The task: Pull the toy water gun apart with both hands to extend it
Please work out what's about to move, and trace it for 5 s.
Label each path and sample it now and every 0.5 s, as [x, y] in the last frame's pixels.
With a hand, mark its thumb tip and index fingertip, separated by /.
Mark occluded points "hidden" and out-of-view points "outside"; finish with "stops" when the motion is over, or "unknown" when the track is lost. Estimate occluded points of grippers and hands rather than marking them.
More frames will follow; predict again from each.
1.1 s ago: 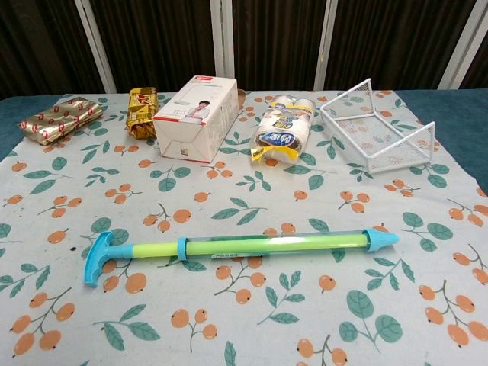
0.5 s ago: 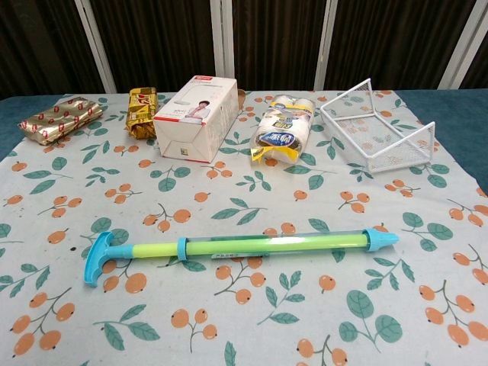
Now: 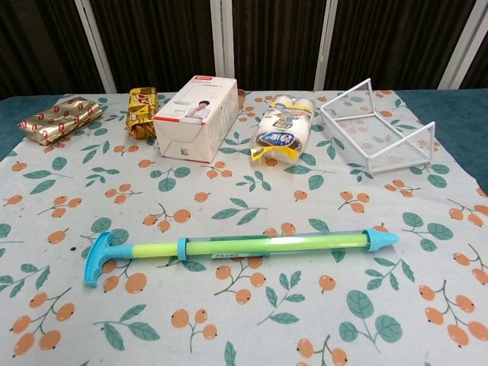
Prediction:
green and blue toy water gun: [242, 246] [242, 246] [242, 246] [242, 246] [242, 246] [239, 248] [219, 249] [223, 239] [242, 233] [255, 230] [251, 230]
left robot hand: outside outside [40, 244]/[82, 190] [97, 251]/[119, 217] [114, 264]/[127, 239] [115, 262]/[121, 248] [91, 247]/[98, 233] [98, 241]/[103, 227] [119, 233]/[123, 220] [131, 230]/[135, 216] [128, 229]/[132, 216]
right robot hand: outside outside outside outside outside outside outside outside [468, 199]/[428, 125] [388, 243]/[355, 178] [393, 244]/[371, 207]

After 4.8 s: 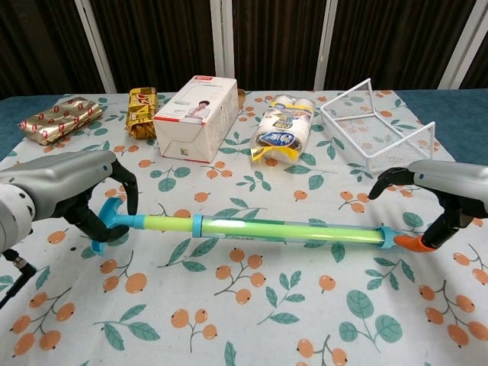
green and blue toy water gun: [251, 229] [252, 232] [249, 231] [251, 232] [255, 227] [255, 217] [246, 209] [240, 203] [241, 201] [242, 208] [235, 209]
left robot hand: [128, 227]/[132, 214] [128, 231]/[132, 219] [125, 230]/[129, 217] [126, 231]/[129, 219] [121, 232]/[124, 219] [93, 227]/[96, 213] [46, 218]/[50, 204] [15, 211]/[20, 198] [6, 210]/[11, 197] [1, 219]/[25, 183] [0, 216]/[34, 159]
right robot hand: [395, 239]/[371, 197] [391, 252]/[371, 220] [384, 258]/[370, 230] [384, 251]/[375, 229] [395, 238]/[387, 218] [420, 225]/[412, 204] [445, 218]/[438, 197] [461, 211]/[454, 191] [473, 206]/[465, 185] [482, 208]/[465, 171] [486, 209]/[468, 154]

